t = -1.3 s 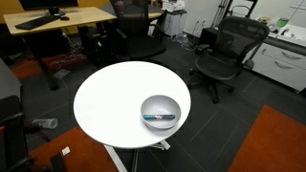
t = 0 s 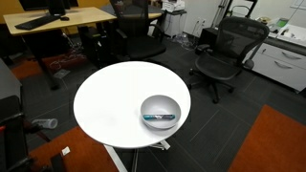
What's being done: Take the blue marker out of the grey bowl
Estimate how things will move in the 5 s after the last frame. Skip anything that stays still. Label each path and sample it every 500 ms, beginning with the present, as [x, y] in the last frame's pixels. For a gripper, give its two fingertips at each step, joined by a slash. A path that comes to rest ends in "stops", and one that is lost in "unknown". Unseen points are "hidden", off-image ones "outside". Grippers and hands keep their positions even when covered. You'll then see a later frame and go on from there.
blue marker: [159, 117] [159, 117] [159, 117] [159, 117] [159, 117] [159, 117] [159, 117] [159, 117] [159, 117] [159, 115] [160, 97]
gripper: [59, 12]/[64, 7] [121, 64]/[118, 48] [143, 87]/[140, 69] [153, 102]/[149, 84] [160, 114]/[156, 96] [164, 119]/[161, 101] [166, 122]/[163, 105] [167, 124]/[163, 108] [166, 122]/[165, 115] [166, 119]/[165, 115] [168, 100]/[167, 97]

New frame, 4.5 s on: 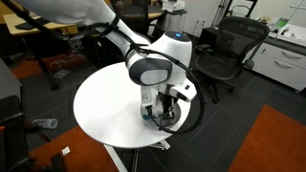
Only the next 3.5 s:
blue marker: [159, 116] [160, 98] [135, 94] [115, 100] [111, 113] [114, 119] [116, 120] [112, 115]
gripper: [166, 119]/[165, 116] [168, 101]/[167, 98] [146, 90]/[144, 88] [122, 102]/[121, 98] [123, 114]/[121, 110] [122, 119]/[121, 116] [125, 118]/[122, 113] [130, 117]/[122, 105]

